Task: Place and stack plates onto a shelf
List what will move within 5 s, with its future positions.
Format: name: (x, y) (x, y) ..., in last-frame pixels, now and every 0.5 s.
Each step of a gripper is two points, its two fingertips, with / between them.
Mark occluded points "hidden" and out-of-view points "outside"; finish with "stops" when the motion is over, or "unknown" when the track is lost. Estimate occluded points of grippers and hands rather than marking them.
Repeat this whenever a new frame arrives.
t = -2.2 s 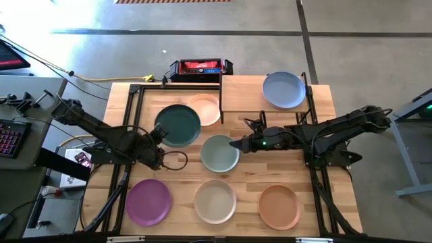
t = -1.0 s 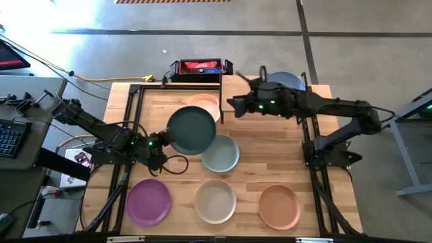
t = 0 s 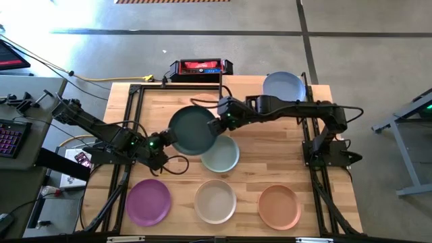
dark green plate: (193, 130) (194, 130) (197, 131) (203, 131) (225, 119) (249, 104) (271, 96) (290, 82) (294, 78) stops
robot's left gripper: (175, 135)/(174, 135) (176, 135)/(176, 135) (176, 136)/(175, 137) (177, 134)/(174, 138) (176, 131)/(175, 136) (175, 128)/(176, 133) (174, 119)/(175, 125) stops
robot's right gripper: (213, 126)/(219, 124) (216, 126)/(217, 125) (216, 126)/(217, 126) (222, 124)/(222, 124) (246, 108)/(246, 108) (272, 94)/(272, 94) (291, 97)/(291, 97) (311, 91)/(311, 91) (310, 91)/(310, 91) (308, 94)/(308, 94) (308, 90)/(308, 90)

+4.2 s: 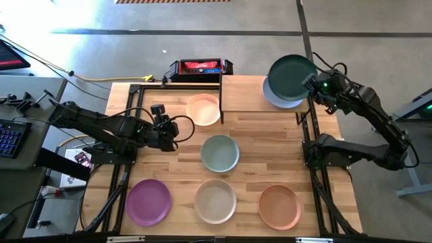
dark green plate: (293, 78) (295, 78) (297, 79) (296, 79) (286, 78) (286, 84) (287, 89) stops
robot's right gripper: (308, 91)/(308, 91) (306, 89)/(306, 89) (310, 89)/(310, 89) (308, 94)/(308, 94) (299, 92)/(299, 92) (299, 103)/(299, 103) (300, 103)/(300, 103) (300, 102)/(300, 102) stops

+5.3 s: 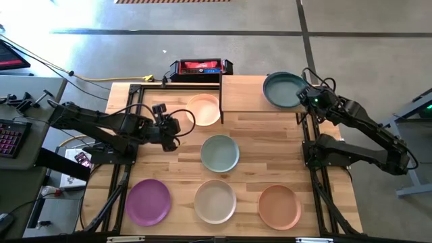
purple plate: (149, 202) (149, 202) (149, 202) (149, 202) (149, 202) (149, 202) (149, 202) (149, 202) (149, 202) (153, 197) (163, 187)
robot's left gripper: (177, 120)/(179, 125) (177, 119)/(178, 124) (178, 119)/(179, 124) (171, 133)/(173, 139) (156, 156)/(155, 162) (156, 173)/(154, 179) (155, 177)/(153, 182) (156, 178)/(154, 183) (157, 180)/(156, 181) (159, 177)/(159, 177) (164, 163)/(164, 163)
robot's right gripper: (300, 98)/(302, 101) (302, 99)/(304, 101) (299, 104)/(302, 106) (275, 117)/(277, 118) (260, 131)/(262, 131) (248, 142)/(250, 142) stops

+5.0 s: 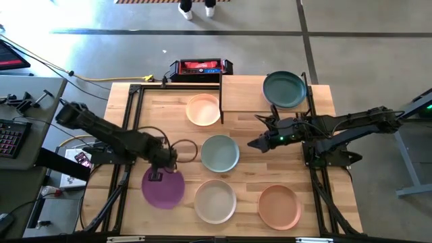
purple plate: (163, 187) (186, 155) (200, 124) (207, 112) (207, 107) (205, 103) (206, 103) (208, 105) (215, 105) (240, 97) (274, 87)
robot's left gripper: (164, 163)/(164, 163) (178, 136)/(178, 136) (182, 105)/(182, 105) (188, 97)/(188, 97) (186, 93)/(186, 93) (185, 90)/(185, 90) (187, 89)/(187, 89) (189, 92)/(190, 93) (191, 95)/(195, 98) (191, 87)/(195, 91) (184, 87)/(187, 91)
robot's right gripper: (248, 144)/(250, 143) (245, 134)/(248, 129) (243, 108)/(247, 102) (247, 87)/(252, 80) (233, 87)/(238, 81) (225, 99)/(230, 92) (224, 101)/(229, 95) (226, 97)/(226, 97) (230, 99)/(230, 99) (262, 88)/(262, 88) (293, 91)/(293, 91)

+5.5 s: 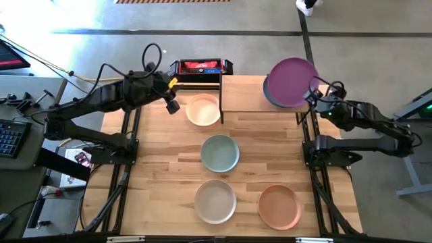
purple plate: (293, 82) (294, 83) (289, 84) (287, 83) (287, 86) (287, 88) stops
robot's left gripper: (179, 78)/(182, 83) (176, 72)/(179, 78) (172, 68)/(176, 73) (170, 65)/(174, 70) (170, 65)/(174, 70) (170, 65)/(174, 70) (170, 65)/(174, 70) (172, 66)/(176, 72) (172, 66)/(176, 72) (176, 69)/(179, 74) (176, 81)/(179, 87)
robot's right gripper: (307, 94)/(307, 94) (302, 99)/(302, 99) (297, 101)/(297, 101) (293, 99)/(293, 99) (295, 99)/(296, 100) (293, 99)/(294, 103) (293, 99)/(294, 103) (287, 105)/(289, 109) (289, 107)/(291, 111) (289, 105)/(291, 108) (268, 106)/(269, 108)

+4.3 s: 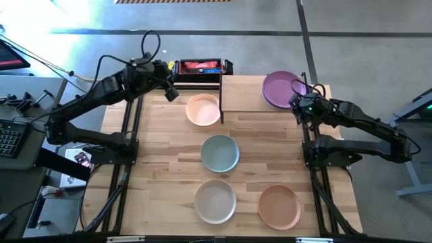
pale peach plate: (204, 109) (204, 109) (204, 109) (204, 109) (204, 109) (204, 109) (203, 110) (196, 108) (193, 103) (200, 101) (205, 100)
robot's left gripper: (174, 67)/(178, 72) (176, 74)/(180, 79) (179, 94)/(181, 99) (185, 107)/(184, 113) (192, 116)/(191, 120) (194, 120)/(193, 124) (194, 122)/(193, 126) (192, 124)/(192, 124) (190, 122)/(190, 122) (190, 117)/(190, 117) (193, 115)/(193, 115)
robot's right gripper: (289, 108)/(292, 111) (276, 103)/(277, 105) (263, 116)/(264, 116) (262, 124)/(263, 123) (262, 123)/(263, 123) (262, 123)/(263, 122) (262, 123)/(263, 123) (262, 123)/(263, 122) (260, 115)/(260, 113) (255, 104)/(255, 100) (241, 90)/(243, 85)

